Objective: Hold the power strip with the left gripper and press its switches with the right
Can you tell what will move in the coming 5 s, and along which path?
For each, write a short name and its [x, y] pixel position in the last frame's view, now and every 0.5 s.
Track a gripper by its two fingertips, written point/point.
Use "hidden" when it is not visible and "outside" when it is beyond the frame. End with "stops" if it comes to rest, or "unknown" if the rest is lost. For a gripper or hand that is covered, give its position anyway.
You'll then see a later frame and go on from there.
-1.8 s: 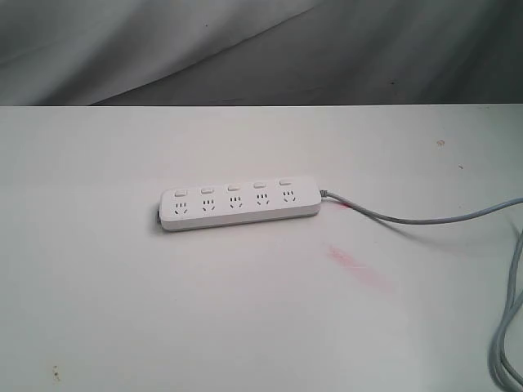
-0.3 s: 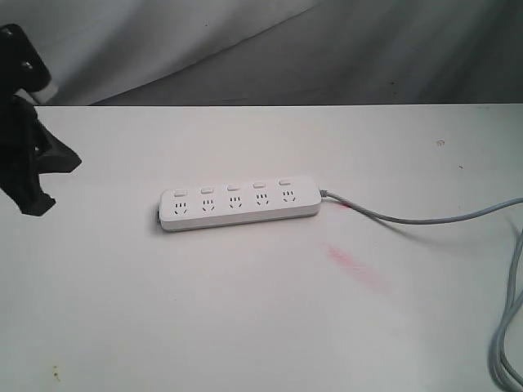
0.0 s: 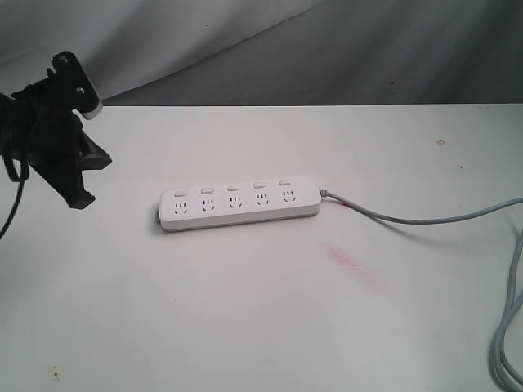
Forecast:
robot's left gripper: [108, 156]/[108, 156] [123, 191]/[123, 191] [130, 187]/[131, 206] [156, 166]/[169, 212] [158, 186]/[171, 228] [159, 173]/[175, 220] [159, 175]/[175, 220] [164, 188]/[175, 234] [169, 194]/[180, 240] [171, 200]/[179, 236] [171, 200]/[179, 236]

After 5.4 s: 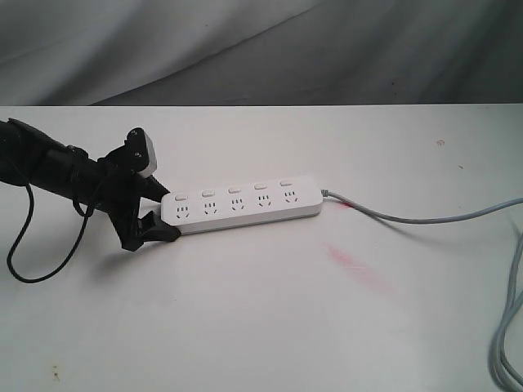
robot's right gripper: outside outside outside outside outside [401, 144]/[401, 144] [264, 91]/[264, 91] [201, 137]/[201, 137] [177, 153]/[177, 153] [171, 174]/[181, 150] [167, 184]/[176, 159]

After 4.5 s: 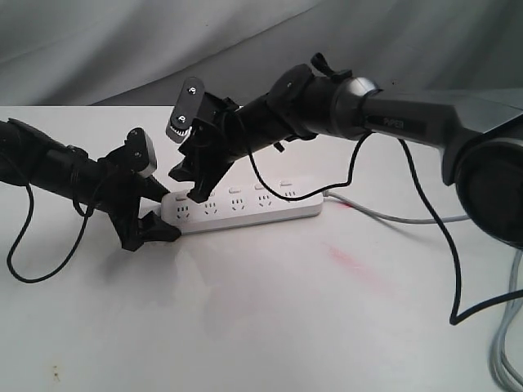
robot's right gripper: [171, 174]/[181, 150] [167, 184]/[176, 159] [169, 182]/[178, 157] [173, 191]/[182, 166] [175, 191]/[183, 166] [176, 193]/[183, 167] [175, 198]/[182, 172] [175, 200]/[183, 175] [177, 200]/[185, 176] [178, 202]/[188, 179] [180, 189]/[190, 165]

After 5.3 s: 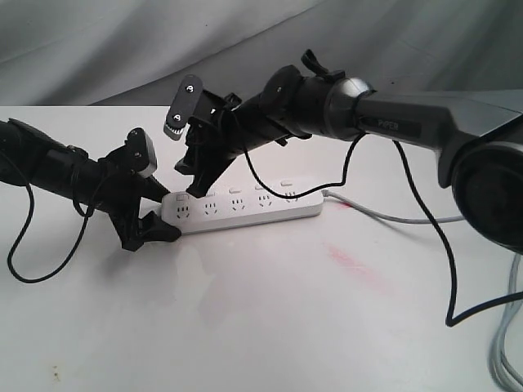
robot's right gripper: [178, 168]/[189, 144] [196, 172]/[205, 149] [200, 186]/[210, 163] [203, 188]/[212, 165] [204, 189]/[213, 167] [205, 193]/[214, 171] [208, 196]/[216, 173] [206, 196]/[213, 173] [210, 177]/[218, 153] [228, 174]/[236, 151] [230, 186]/[238, 163]

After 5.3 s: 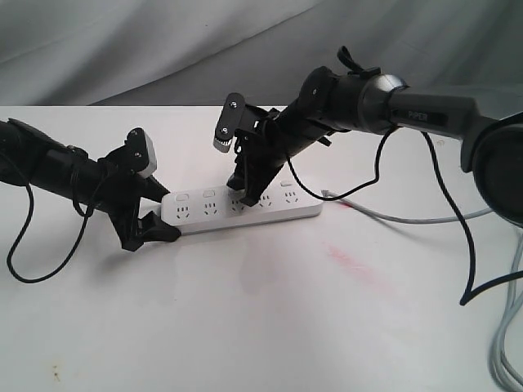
robot's right gripper: [231, 186]/[238, 163] [232, 187]/[240, 164] [232, 191]/[240, 169] [231, 194]/[239, 170] [226, 190]/[235, 165] [225, 159]/[233, 131] [251, 159]/[260, 133] [254, 182]/[262, 156] [252, 183]/[261, 158] [258, 182]/[267, 157] [258, 183]/[267, 158]

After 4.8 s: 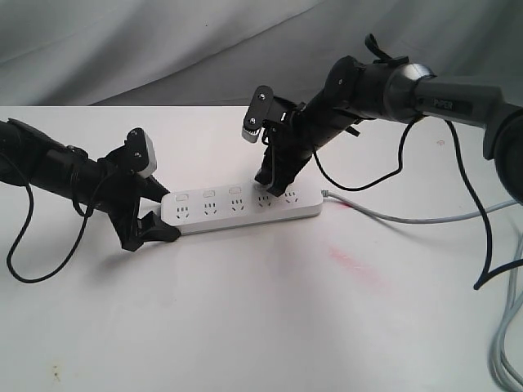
robot's right gripper: [258, 182]/[267, 158] [257, 186]/[266, 162] [250, 190]/[259, 167] [253, 192]/[262, 168] [259, 199]/[267, 175] [257, 187]/[266, 162] [283, 164]/[292, 139] [282, 179]/[292, 155] [278, 186]/[289, 164] [283, 191]/[295, 169] [280, 185]/[293, 163]

